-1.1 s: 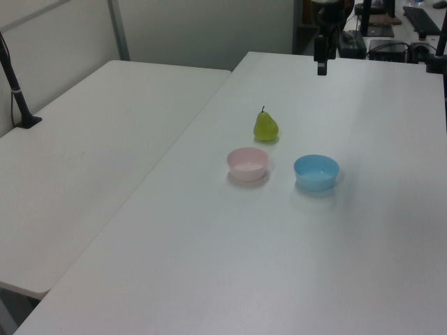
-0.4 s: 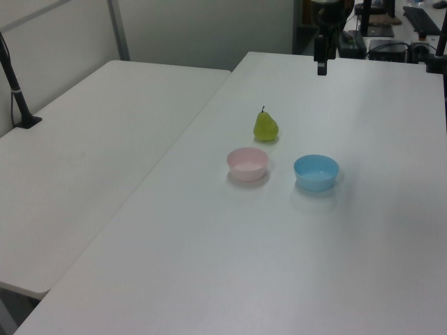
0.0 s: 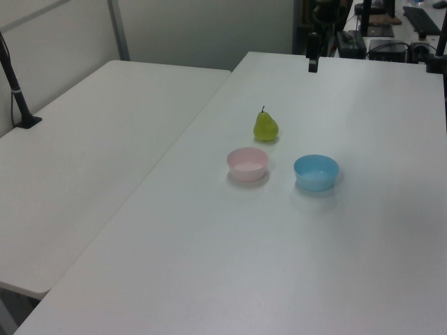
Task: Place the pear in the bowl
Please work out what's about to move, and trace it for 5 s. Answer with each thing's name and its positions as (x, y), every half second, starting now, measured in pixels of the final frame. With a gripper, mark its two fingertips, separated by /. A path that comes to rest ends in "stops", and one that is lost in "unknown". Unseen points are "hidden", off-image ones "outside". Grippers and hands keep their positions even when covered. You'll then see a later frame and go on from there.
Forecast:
green pear: (265, 127) (265, 127) (265, 127) (265, 127) (265, 127) (264, 125) (263, 109) (261, 108) (255, 134) (250, 148) (252, 156)
gripper: (321, 57)/(312, 71) (301, 69)/(291, 83) (283, 96)/(274, 111) (273, 114)/(263, 129) (269, 122)/(260, 137) (267, 125)/(261, 137) (267, 107)/(260, 117) (264, 107)/(256, 117) (257, 133)/(249, 145) (253, 146)/(245, 158) (253, 148)/(245, 162)

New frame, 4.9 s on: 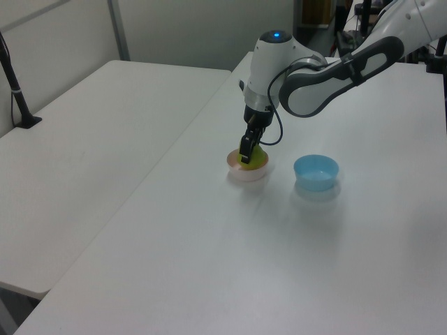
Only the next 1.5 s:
gripper: (253, 149)/(245, 162) (253, 137)/(241, 154) (279, 96)/(266, 112) (317, 66)/(307, 81)

